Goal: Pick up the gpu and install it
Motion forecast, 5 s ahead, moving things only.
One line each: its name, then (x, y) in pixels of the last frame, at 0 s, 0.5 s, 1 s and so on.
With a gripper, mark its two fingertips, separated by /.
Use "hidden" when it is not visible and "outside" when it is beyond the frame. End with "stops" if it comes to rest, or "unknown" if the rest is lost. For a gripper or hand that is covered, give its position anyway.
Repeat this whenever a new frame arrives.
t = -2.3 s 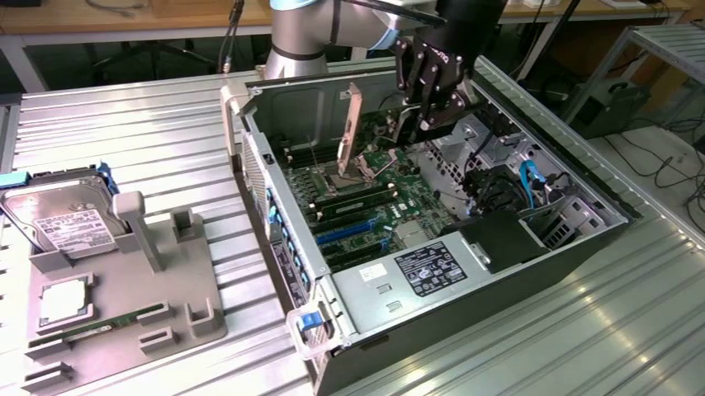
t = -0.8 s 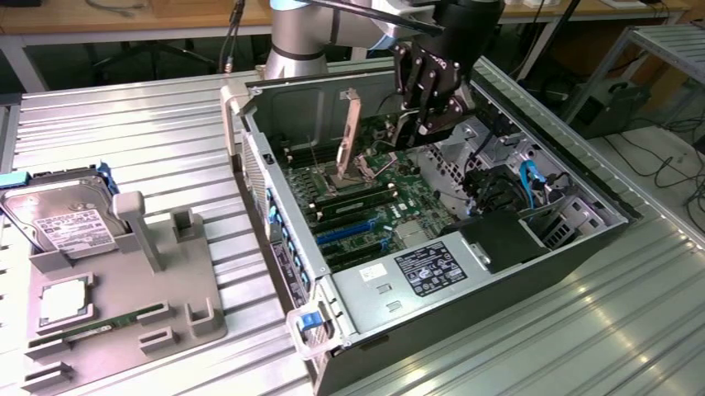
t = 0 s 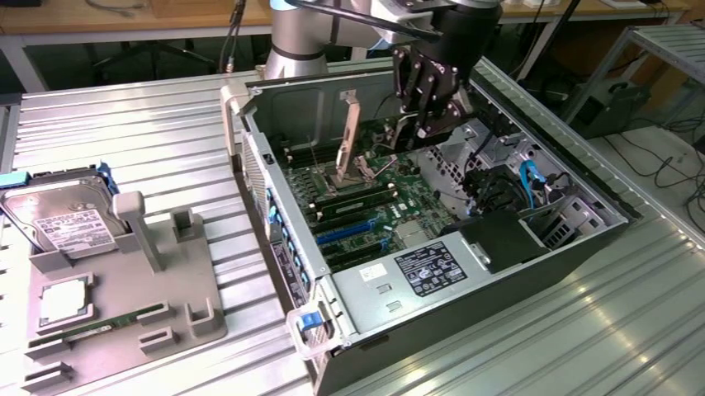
graphics card with metal bracket: (397, 135) (391, 144) (386, 154) (382, 160) (381, 165) (379, 170) (377, 173) (375, 176) (373, 178) (372, 181) (369, 183)
gripper: (407, 136)/(414, 145) (400, 149)/(407, 158) (393, 155)/(400, 164) (392, 159)/(398, 168) (390, 164)/(397, 173) (389, 168)/(395, 177) (387, 170)/(393, 180) (386, 173)/(392, 183) (383, 177)/(389, 187) stops

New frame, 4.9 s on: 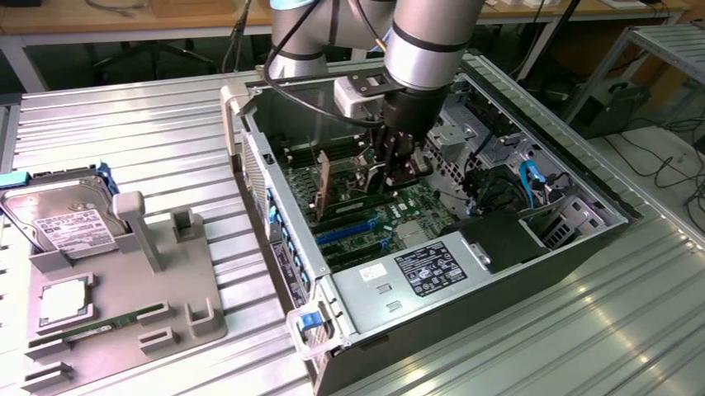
graphics card with metal bracket: (370, 183) (366, 184) (362, 186) (359, 191) (356, 197) (353, 202) (349, 209) (345, 214) stops
gripper: (380, 180)/(386, 189) (377, 181)/(382, 190) (373, 183)/(378, 192) (373, 185)/(378, 195) (369, 188)/(375, 197) (367, 196)/(372, 206) (359, 210)/(364, 220) (358, 213)/(363, 223) (355, 214)/(360, 224) stops

